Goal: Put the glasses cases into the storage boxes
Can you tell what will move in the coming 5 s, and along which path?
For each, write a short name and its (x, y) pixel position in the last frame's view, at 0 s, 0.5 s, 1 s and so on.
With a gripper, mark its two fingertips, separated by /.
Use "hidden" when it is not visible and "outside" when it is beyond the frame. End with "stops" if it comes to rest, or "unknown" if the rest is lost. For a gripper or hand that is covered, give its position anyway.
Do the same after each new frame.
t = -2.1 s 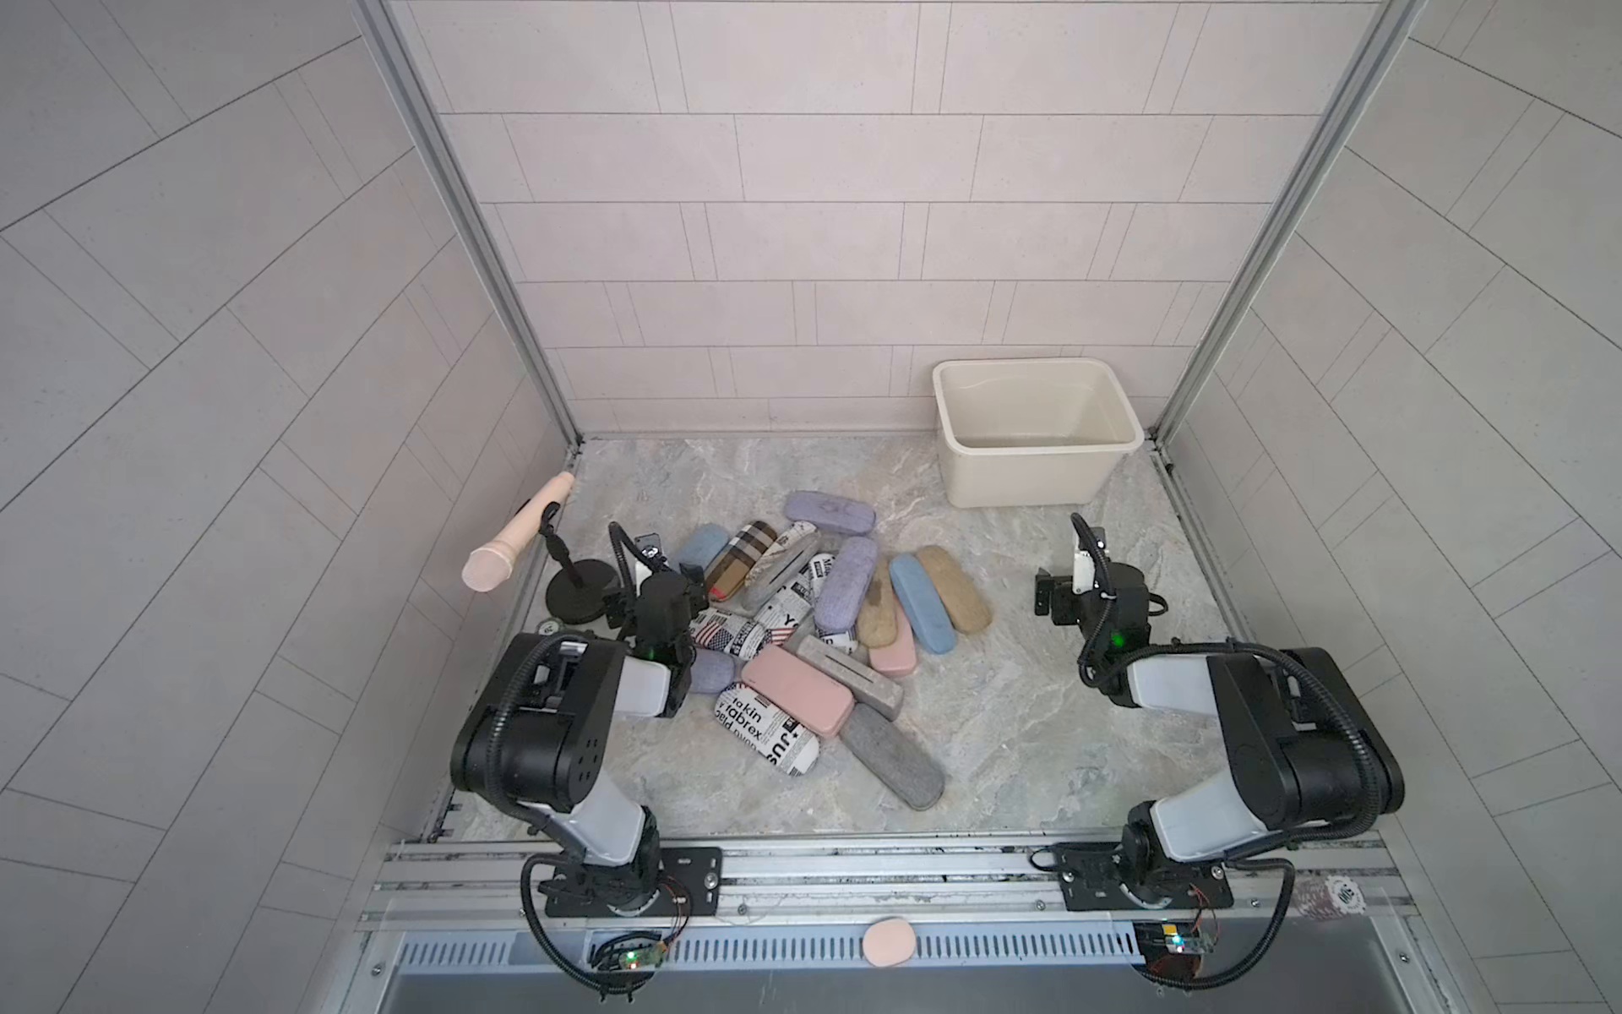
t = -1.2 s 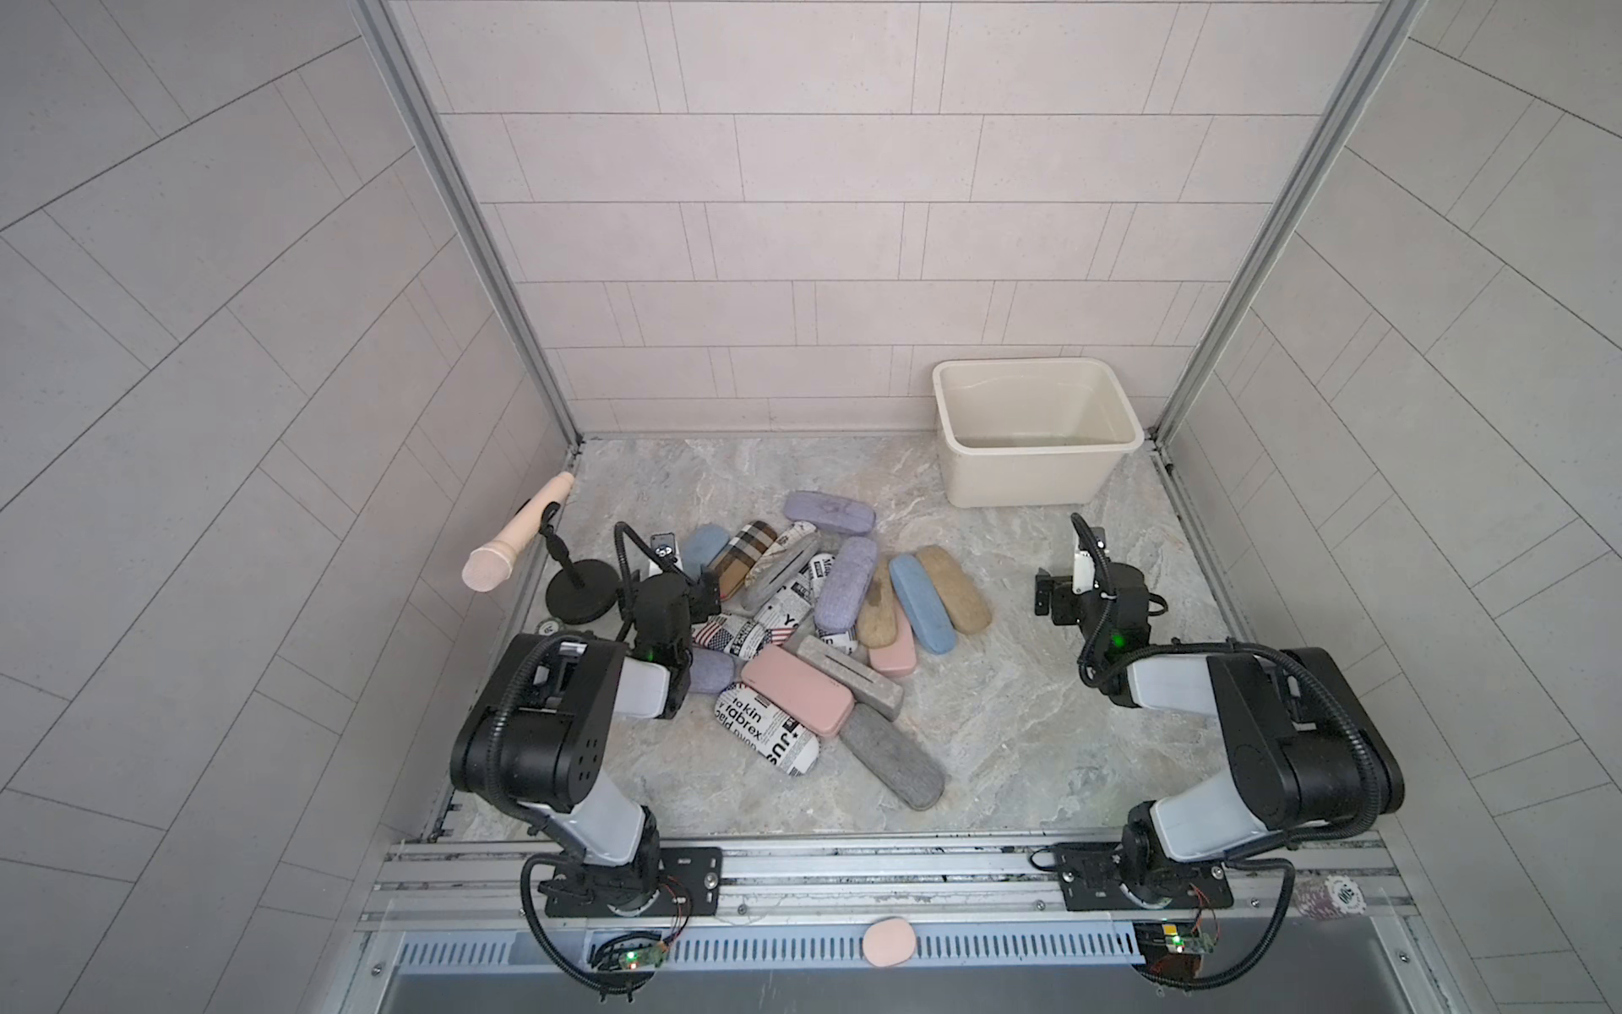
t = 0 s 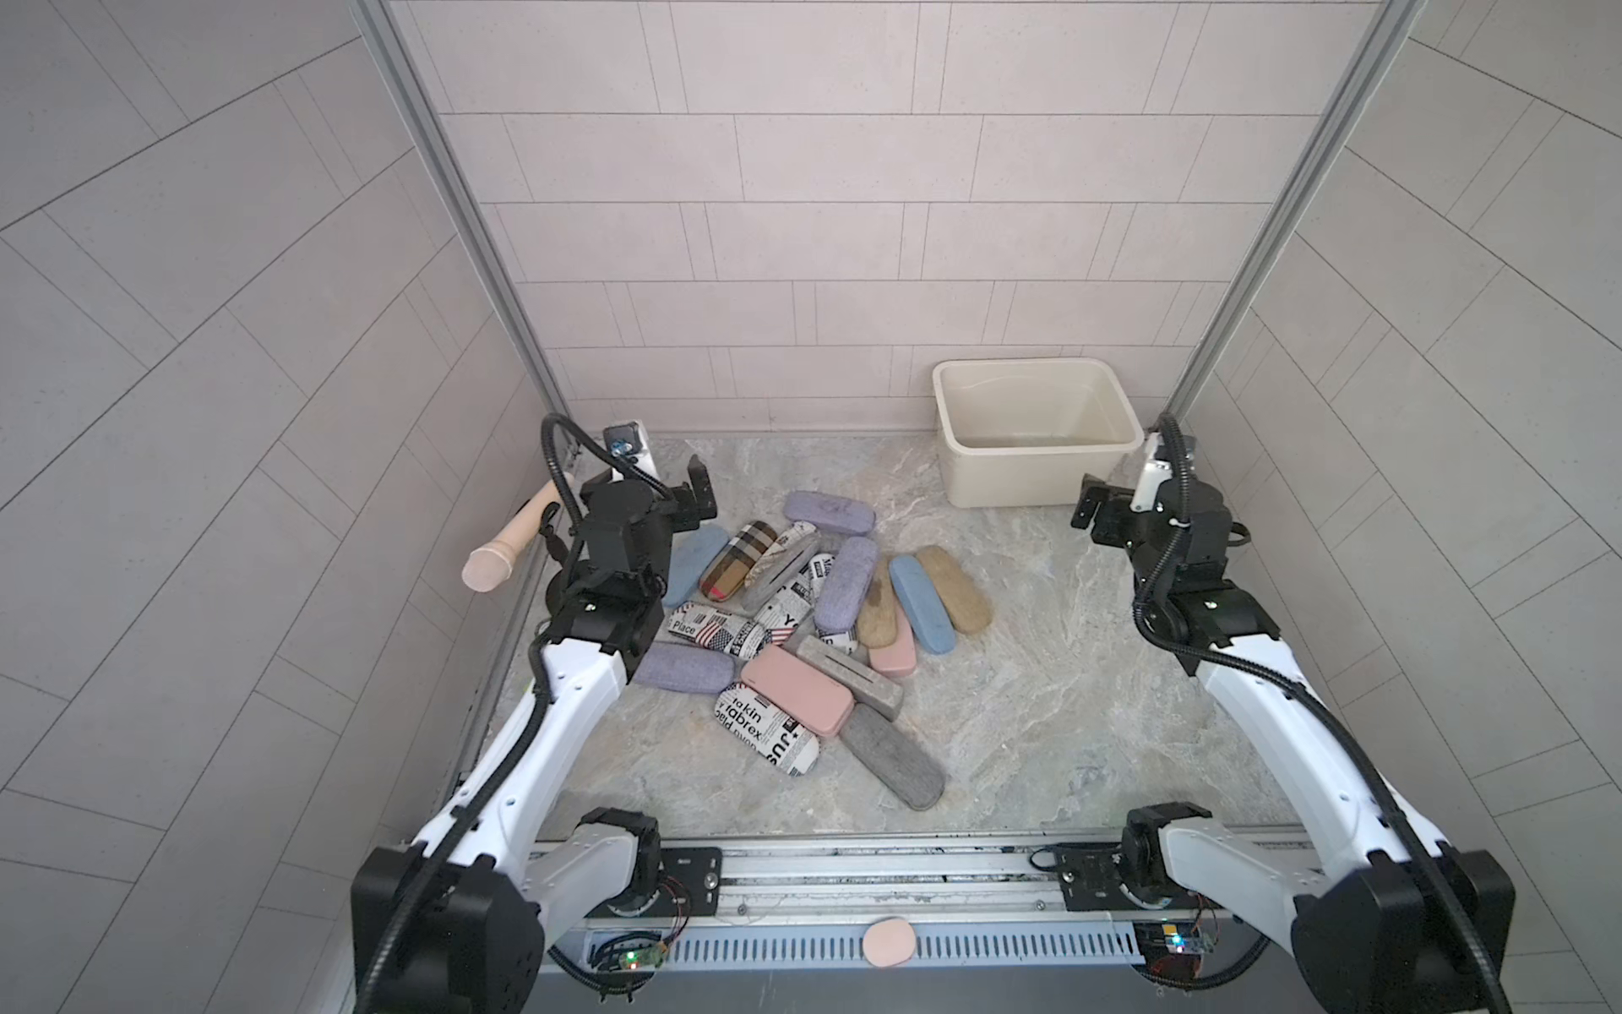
cream storage box: (1034, 433) (1034, 433) (1034, 433) (1034, 433) (1036, 435) (1047, 458) (1064, 494) (1090, 507) (1090, 507) (1089, 502) (1087, 489)
left gripper: (664, 466)/(697, 456) (673, 425)/(698, 418) (734, 444)/(762, 459) (768, 456)/(801, 474) (770, 456)/(803, 476) (771, 457)/(805, 477) stops
right gripper: (1087, 477)/(1115, 487) (1094, 466)/(1115, 453) (1078, 455)/(1102, 438) (1059, 441)/(1084, 420) (1056, 448)/(1074, 427) (1087, 469)/(1092, 450) (1138, 494)/(1130, 477) (1139, 510)/(1137, 490) (1072, 489)/(1088, 461) (1000, 477)/(1021, 464) (1007, 489)/(1026, 485)

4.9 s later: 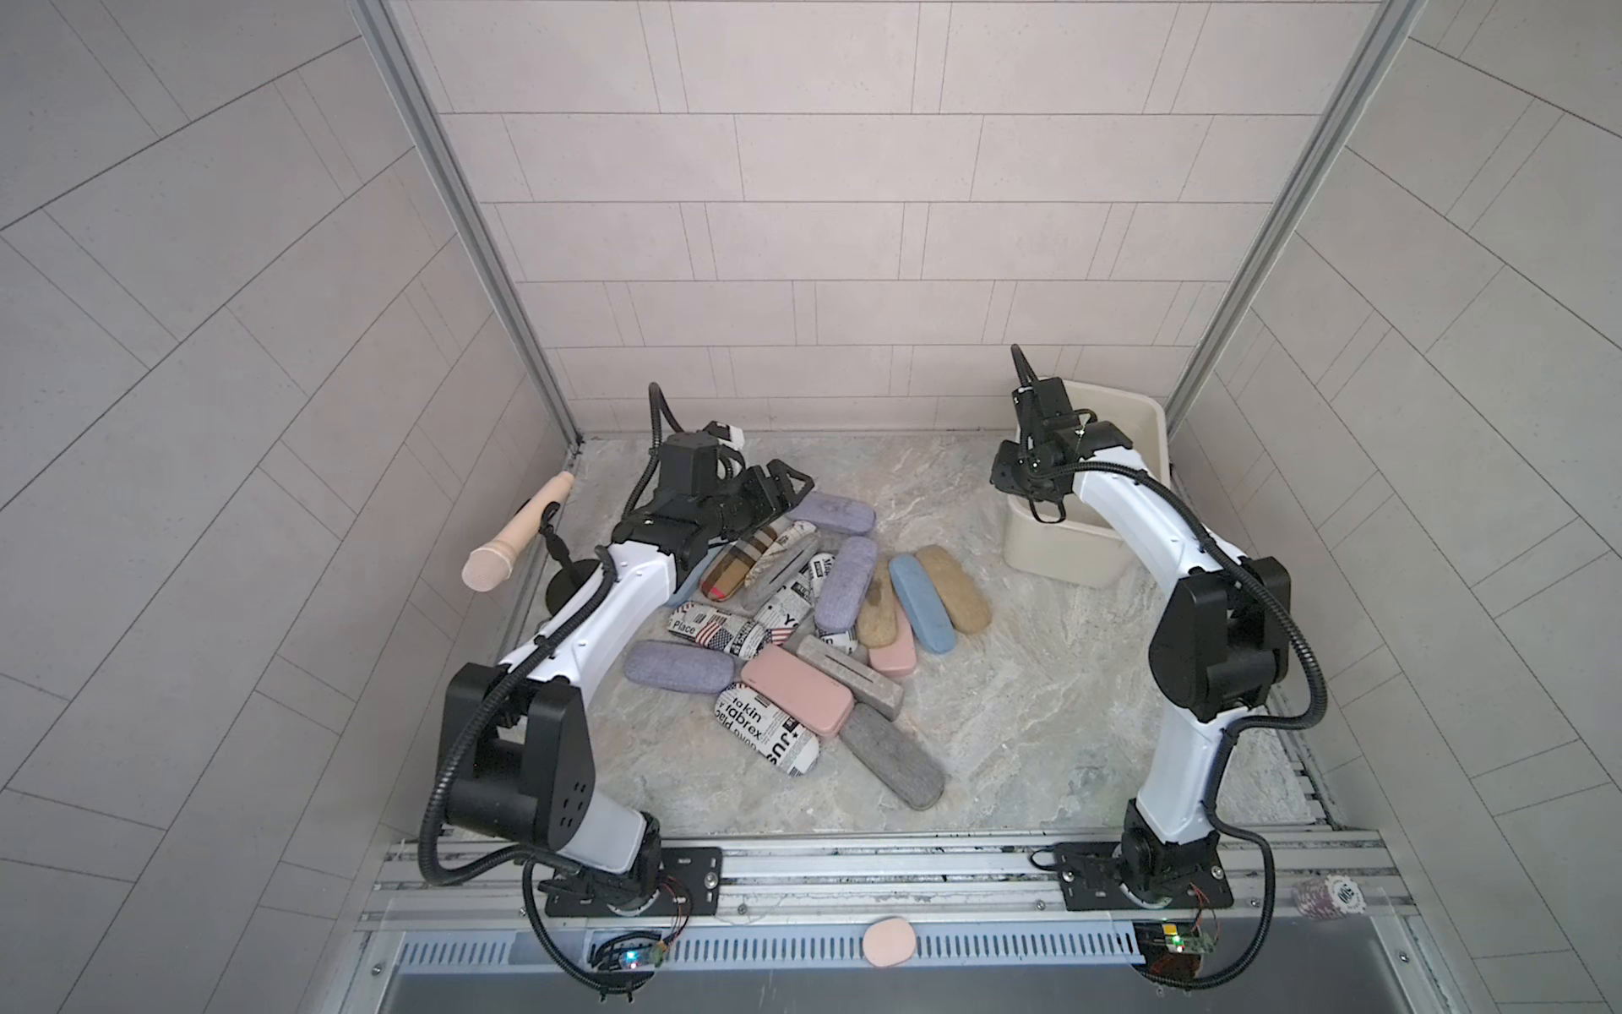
cream storage box: (1085, 482) (1096, 519) (1108, 555) stops
grey glasses case: (892, 755) (892, 755) (892, 755) (892, 755) (892, 755) (892, 755) (892, 755) (896, 756) (907, 754) (920, 732) (941, 676)
left gripper: (781, 461)/(816, 482) (779, 459)/(815, 479) (778, 457)/(814, 477) (764, 456)/(799, 475) (739, 450)/(777, 463) (722, 455)/(760, 473) (712, 459)/(748, 477) (715, 459)/(750, 477) (720, 458)/(756, 476) (726, 454)/(764, 472) (748, 455)/(786, 475)
right gripper: (1004, 479)/(1021, 474) (1022, 531)/(1047, 528) (1041, 583)/(1072, 582) (1024, 593)/(1057, 589) (961, 626)/(994, 614) (888, 735)/(925, 713) (869, 765)/(912, 739) (874, 772)/(913, 744) (887, 773)/(923, 745) (900, 752)/(935, 727) (921, 695)/(957, 674)

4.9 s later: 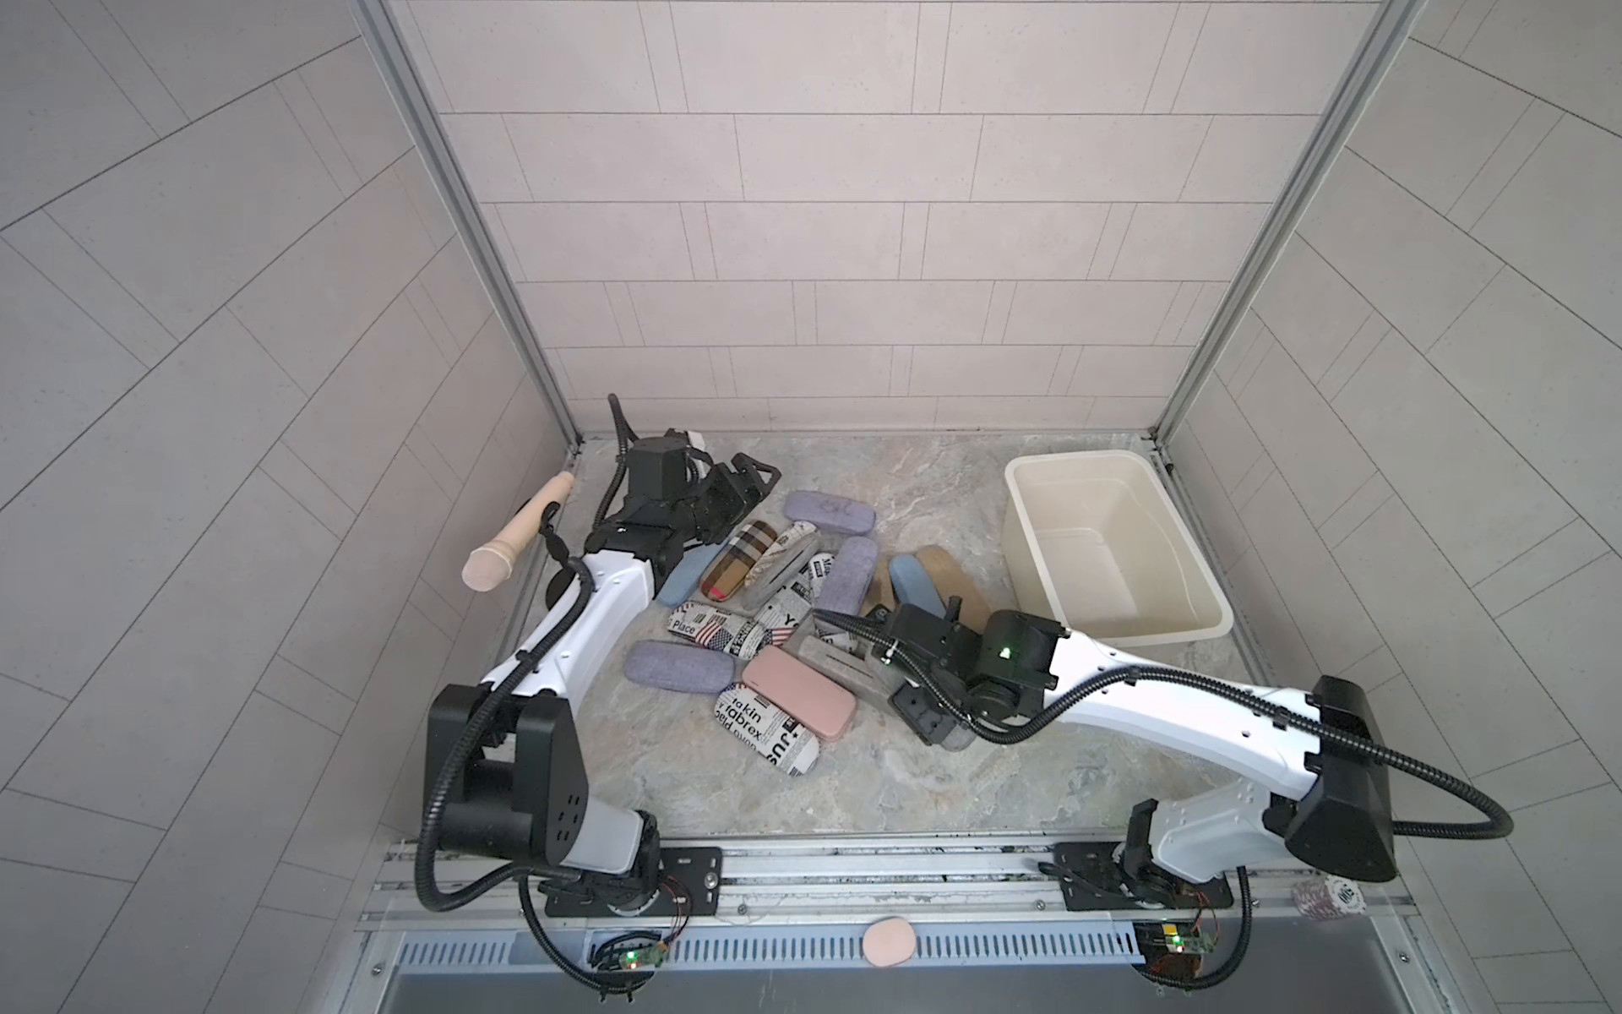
grey glasses case: (930, 697) (986, 589) (1047, 514) (1085, 507) (1073, 532) (1062, 558) (1061, 565) (1060, 567) hidden hidden hidden
left gripper: (743, 454)/(781, 474) (770, 460)/(808, 480) (806, 474)/(844, 496) (836, 489)/(874, 515) (836, 489)/(874, 515) (836, 489)/(874, 515) (834, 487)/(872, 515) (832, 485)/(868, 511) (828, 481)/(866, 506) stops
right gripper: (910, 717)/(945, 695) (964, 606)/(1004, 590) (1023, 527)/(1068, 518) (1061, 515)/(1107, 512) (1054, 534)/(1095, 532) (1046, 554)/(1082, 551) (1040, 544)/(1084, 541) (1041, 528)/(1087, 525) (1045, 586)/(1085, 583) (1021, 601)/(1062, 596) (998, 616)/(1039, 608)

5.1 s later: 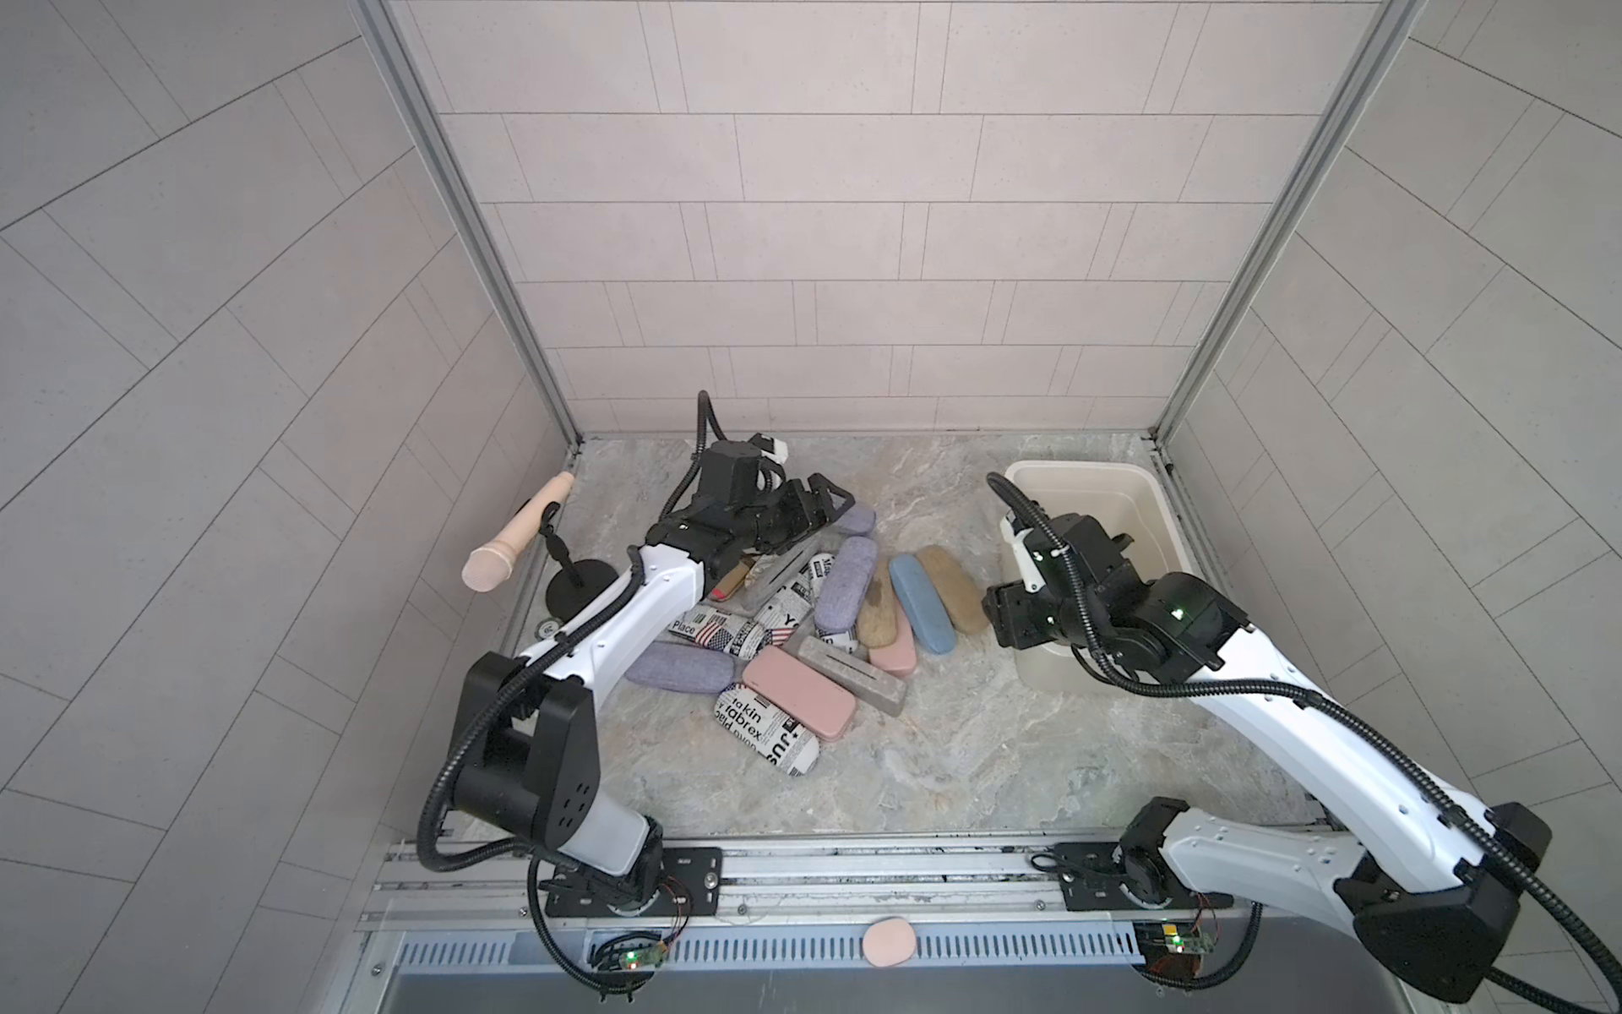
blue glasses case: (922, 603) (922, 603) (922, 603) (925, 603) (928, 598) (933, 598) (930, 596) (933, 581) (935, 527) (1027, 505) (1080, 505)
left gripper: (816, 474)/(854, 499) (771, 463)/(809, 485) (753, 456)/(792, 476) (753, 454)/(793, 472) (755, 454)/(796, 472) (755, 454)/(796, 472) (755, 454)/(796, 472) (758, 451)/(798, 466) (760, 444)/(803, 456) (835, 467)/(876, 486) (877, 482)/(918, 504)
right gripper: (993, 619)/(1034, 611) (928, 606)/(969, 595) (902, 601)/(943, 590) (905, 603)/(945, 591) (905, 596)/(948, 588) (910, 603)/(953, 591) (907, 606)/(948, 593) (912, 591)/(953, 578) (915, 545)/(958, 532) (1007, 523)/(1051, 517) (1060, 518)/(1104, 516)

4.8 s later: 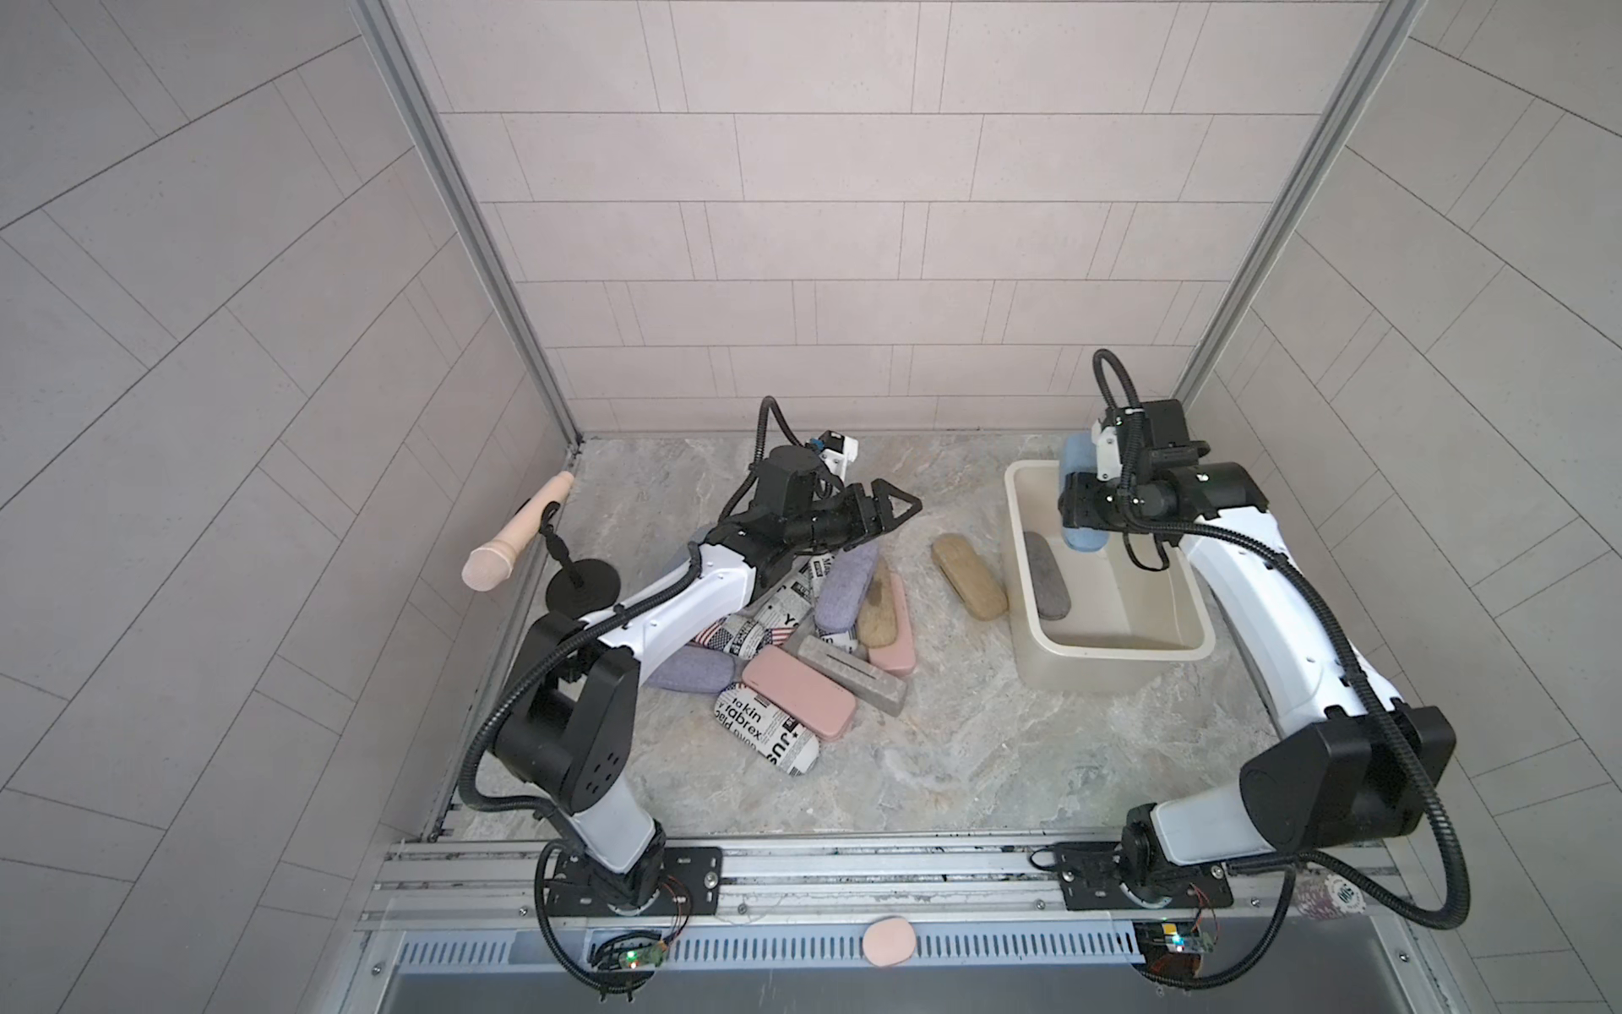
blue glasses case: (1082, 492) (1076, 524) (1071, 556) (1092, 576) stops
left gripper: (879, 482)/(920, 504) (874, 482)/(914, 504) (868, 482)/(908, 504) (844, 477)/(877, 498) (795, 466)/(823, 484) (770, 460)/(798, 475) (756, 456)/(787, 471) (742, 452)/(775, 467) (728, 449)/(761, 462) stops
right gripper: (1062, 510)/(1108, 507) (1056, 531)/(1098, 529) (1050, 553)/(1089, 551) (1036, 545)/(1085, 542) (970, 561)/(1013, 554) (916, 577)/(957, 567) (894, 572)/(934, 562) (845, 572)/(883, 563) (821, 583)/(861, 577) (825, 589)/(864, 582) (832, 593)/(871, 584)

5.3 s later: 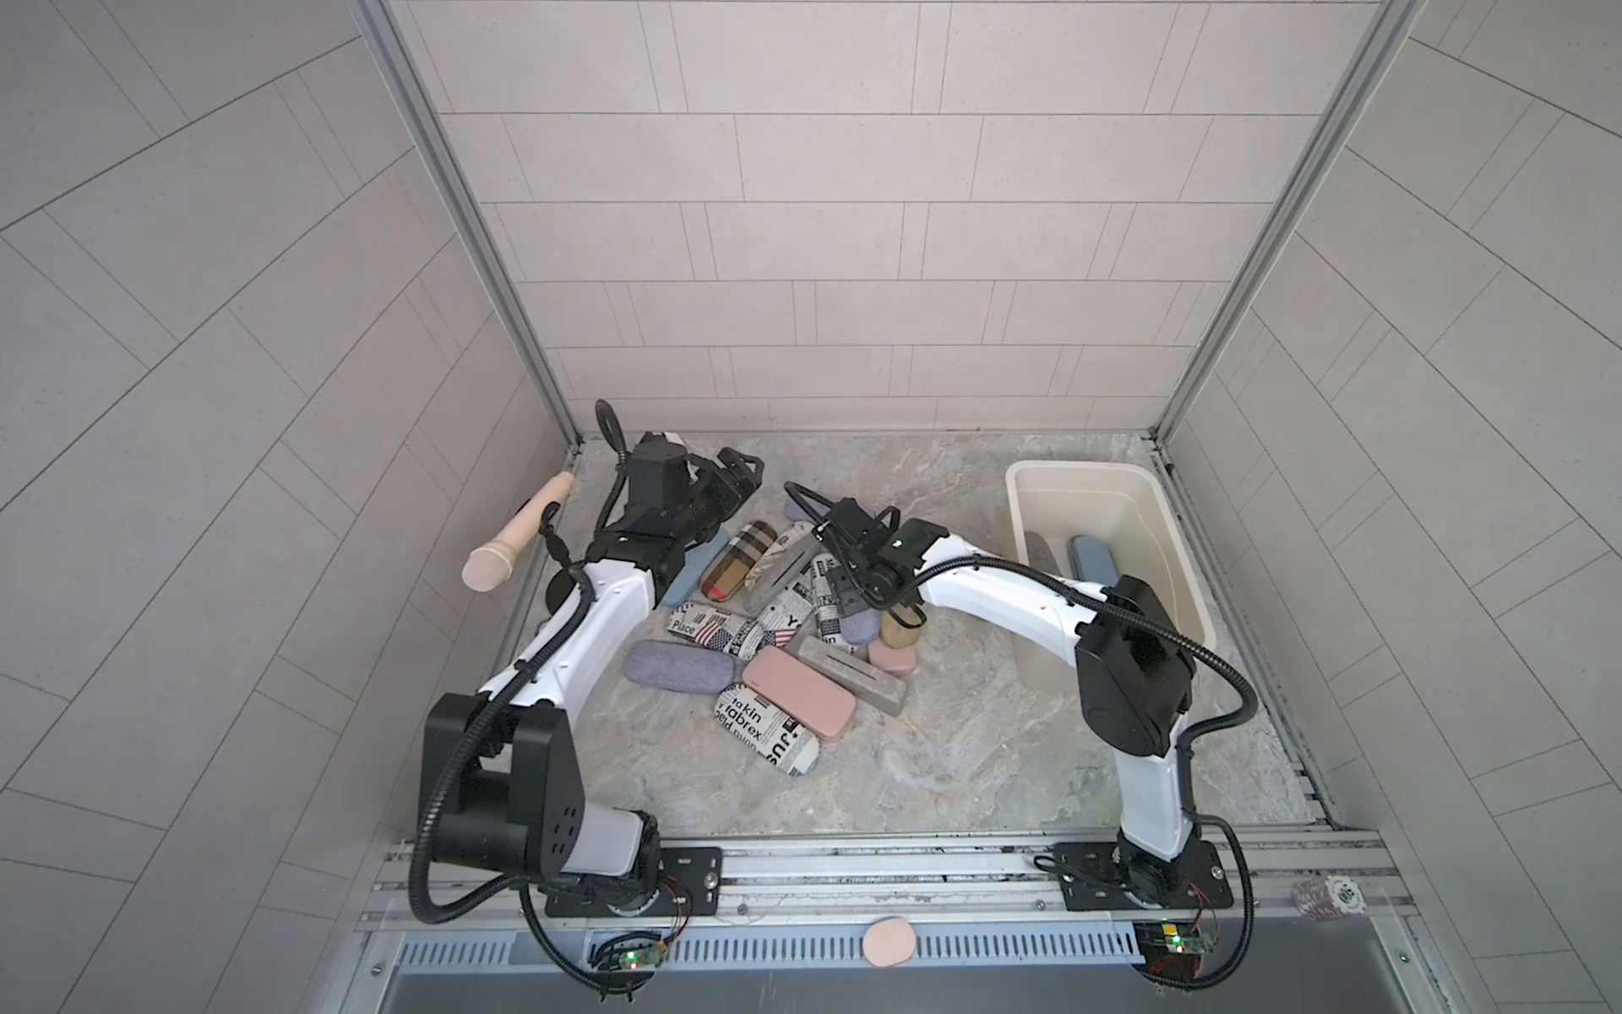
tan glasses case: (895, 598) (893, 598) (892, 600) (894, 592) (905, 573) (932, 539) (1022, 533) (1121, 551) (1113, 558) stops
left gripper: (727, 449)/(763, 464) (729, 451)/(765, 466) (732, 451)/(767, 466) (734, 451)/(771, 466) (740, 451)/(778, 466) (756, 453)/(796, 468) (787, 459)/(828, 475) (816, 466)/(856, 484) stops
right gripper: (836, 596)/(874, 586) (868, 606)/(906, 596) (873, 620)/(913, 609) (879, 616)/(917, 606) (895, 600)/(931, 590) (922, 572)/(959, 562) (1007, 562)/(1046, 556) (1098, 568)/(1139, 568) (1084, 558)/(1128, 558) (1073, 545)/(1122, 545) (1067, 537)/(1118, 537)

